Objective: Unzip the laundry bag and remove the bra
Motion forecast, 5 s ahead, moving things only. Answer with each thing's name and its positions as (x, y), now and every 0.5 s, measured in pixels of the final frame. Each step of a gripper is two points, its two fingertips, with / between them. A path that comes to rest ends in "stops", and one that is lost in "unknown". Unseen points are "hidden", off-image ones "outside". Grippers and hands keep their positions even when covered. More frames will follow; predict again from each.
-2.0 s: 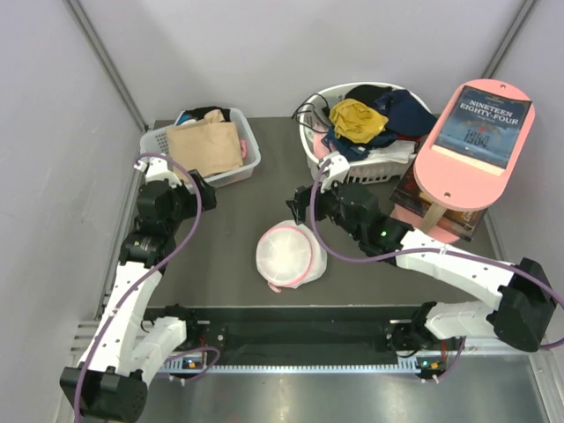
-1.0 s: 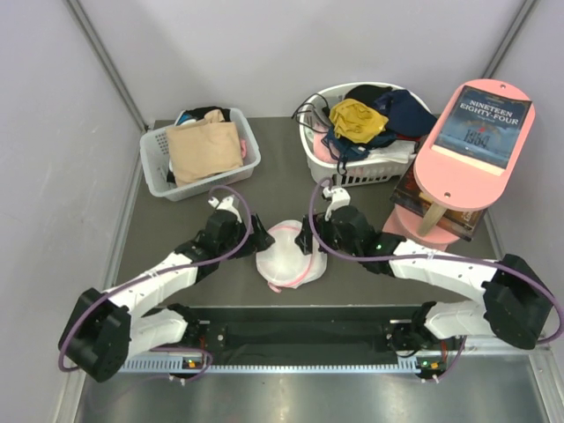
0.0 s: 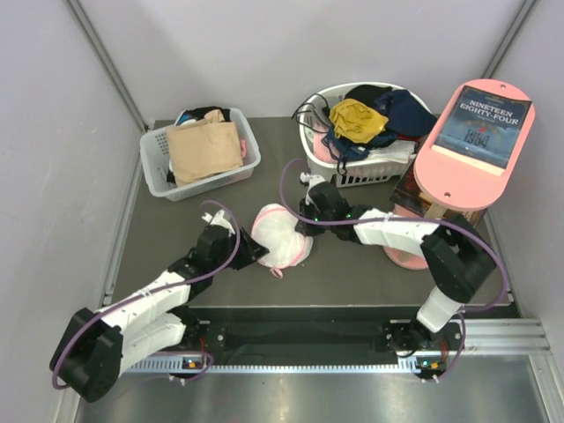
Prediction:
white mesh laundry bag with pink trim: (281, 237) (270, 233) (268, 232) (263, 226) (262, 223) stops
robot's left gripper: (260, 254)/(268, 250) (259, 254)/(261, 253) (261, 250)/(261, 250) (263, 238)/(263, 238) stops
robot's right gripper: (298, 227)/(298, 227) (276, 220)/(285, 216) (280, 211)/(297, 203) (267, 260)/(280, 254) (261, 266)/(274, 262) (264, 259)/(280, 254) (266, 256)/(281, 251) (270, 253)/(278, 250) (276, 245)/(276, 245) (283, 240)/(283, 240) (287, 246)/(287, 246)

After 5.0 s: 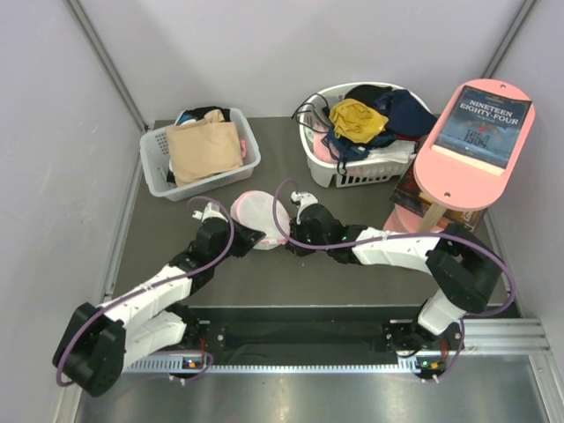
white mesh laundry bag with pink trim: (261, 220) (285, 215) (281, 217) (279, 218) (279, 218) (282, 219) (287, 219) (281, 218) (277, 220) stops
robot's left gripper: (262, 233)/(263, 233) (270, 227)/(278, 220) (255, 234)/(268, 224) (257, 241)/(263, 236) (262, 238)/(262, 238) (262, 237)/(262, 237) (265, 228)/(265, 228) (247, 235)/(264, 225) (245, 250)/(259, 241) (256, 240)/(256, 240) (256, 239)/(256, 239)
robot's right gripper: (287, 246)/(287, 246) (286, 253)/(286, 253) (268, 257)/(268, 257) (265, 256)/(265, 256) (265, 256)/(265, 256) (275, 258)/(275, 258) (279, 257)/(279, 257) (272, 255)/(272, 255) (258, 257)/(258, 257) stops

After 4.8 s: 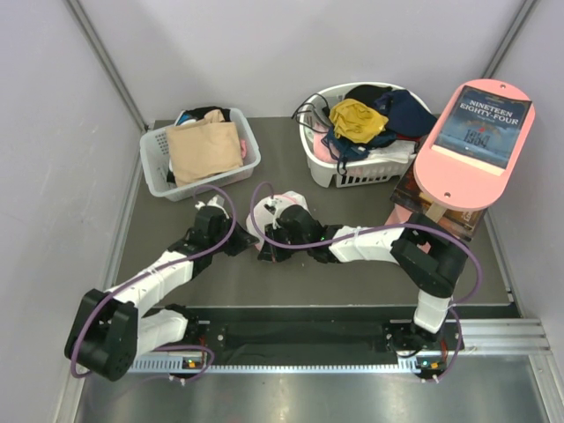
white mesh laundry bag with pink trim: (277, 222) (275, 223) (280, 224) (279, 226) (270, 229) (271, 232) (270, 232) (273, 229) (272, 229) (268, 232) (269, 235)
robot's left gripper: (256, 240)/(256, 240) (251, 238)/(251, 238) (254, 225)/(254, 225) (241, 232)/(258, 224) (243, 248)/(252, 242) (250, 244)/(250, 244) (249, 241)/(249, 241) (248, 234)/(248, 234) (246, 226)/(259, 219) (239, 245)/(251, 237) (248, 243)/(248, 243)
robot's right gripper: (258, 258)/(258, 258) (271, 258)/(271, 258) (273, 256)/(273, 256) (266, 261)/(266, 261) (252, 263)/(252, 263) (252, 264)/(252, 264) (259, 263)/(259, 263) (271, 259)/(271, 259) (265, 262)/(265, 262) (253, 262)/(253, 262) (250, 266)/(250, 266)

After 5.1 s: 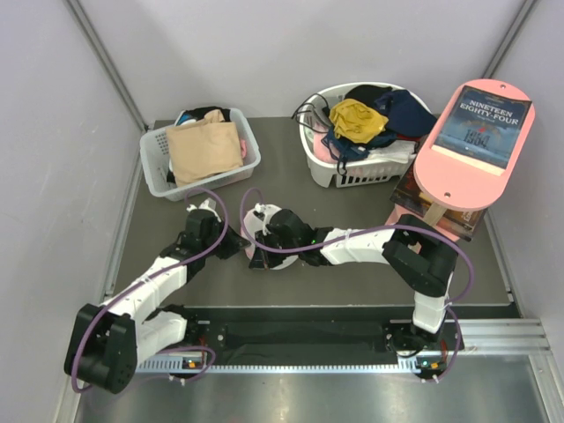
robot's left gripper: (248, 243)/(248, 243) (247, 242)/(247, 242) (248, 236)/(248, 236) (246, 225)/(258, 219) (238, 239)/(253, 231) (245, 245)/(252, 239) (249, 241)/(249, 241) (248, 241)/(248, 241) (247, 239)/(247, 239) (251, 229)/(251, 229) (244, 237)/(255, 230)
robot's right gripper: (250, 266)/(250, 266) (253, 264)/(253, 264) (267, 260)/(267, 260) (267, 260)/(267, 260) (260, 260)/(260, 260) (254, 264)/(254, 264) (254, 265)/(254, 265) (255, 265)/(255, 265) (267, 261)/(267, 261) stops

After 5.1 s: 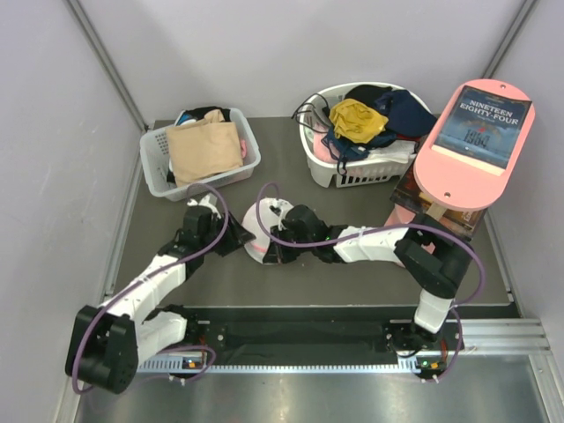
robot's left gripper: (243, 242)/(254, 236) (252, 246)/(254, 245) (252, 245)/(252, 245) (250, 242)/(250, 242) (254, 227)/(255, 227) (241, 232)/(255, 224) (245, 246)/(250, 242) (249, 244)/(249, 244) (247, 240)/(247, 240) (243, 237)/(250, 232) (235, 245)/(248, 236)
robot's right gripper: (264, 260)/(264, 260) (254, 268)/(254, 268) (253, 268)/(253, 268) (267, 263)/(267, 263) (269, 260)/(269, 260) (257, 257)/(257, 257) (245, 264)/(245, 264) (246, 265)/(246, 265) (258, 267)/(258, 267) (265, 264)/(265, 264) (250, 266)/(250, 266)

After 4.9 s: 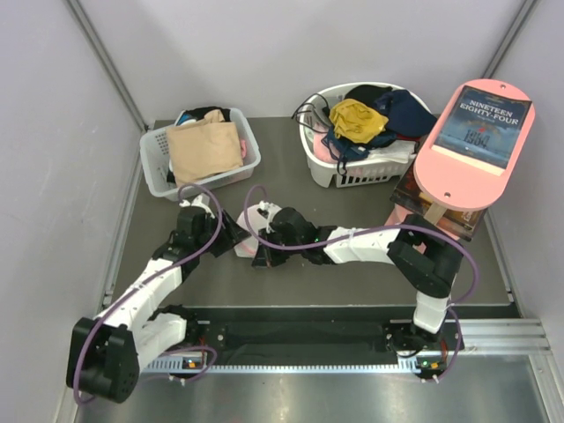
robot's left gripper: (236, 242)/(249, 234) (243, 245)/(243, 245) (243, 245)/(243, 245) (241, 239)/(241, 239) (232, 245)/(246, 236) (237, 251)/(245, 245) (243, 248)/(243, 248) (240, 246)/(240, 246) (237, 247)/(244, 242) (199, 216)/(224, 203) (173, 210)/(200, 197)
robot's right gripper: (253, 264)/(253, 264) (249, 267)/(249, 267) (250, 268)/(250, 268) (266, 267)/(266, 267) (263, 265)/(263, 265) (252, 269)/(252, 269) (254, 269)/(254, 269) (271, 264)/(271, 264) (273, 249)/(273, 249) (278, 245)/(290, 241) (243, 217)/(257, 211)

